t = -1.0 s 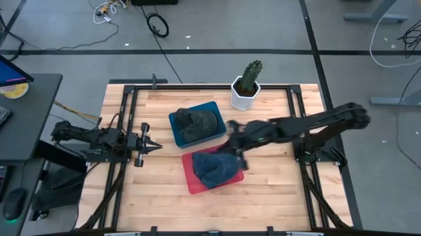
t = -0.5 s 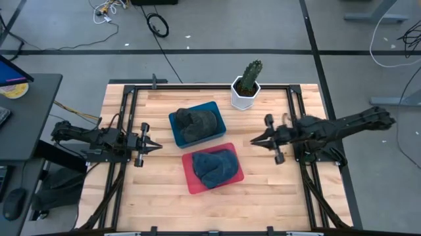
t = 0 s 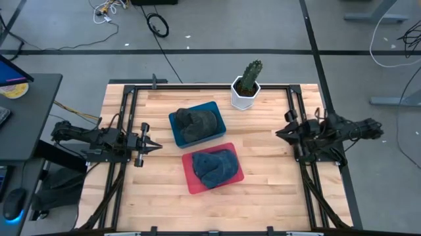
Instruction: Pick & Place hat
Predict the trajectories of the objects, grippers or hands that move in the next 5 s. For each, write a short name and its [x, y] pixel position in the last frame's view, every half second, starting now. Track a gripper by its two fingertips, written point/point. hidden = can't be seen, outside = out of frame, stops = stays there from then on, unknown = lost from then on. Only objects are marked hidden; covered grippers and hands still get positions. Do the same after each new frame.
robot's right gripper: [276, 135]/[275, 133] [278, 137]/[278, 135] [268, 144]/[268, 142] [265, 148]/[264, 146] stops

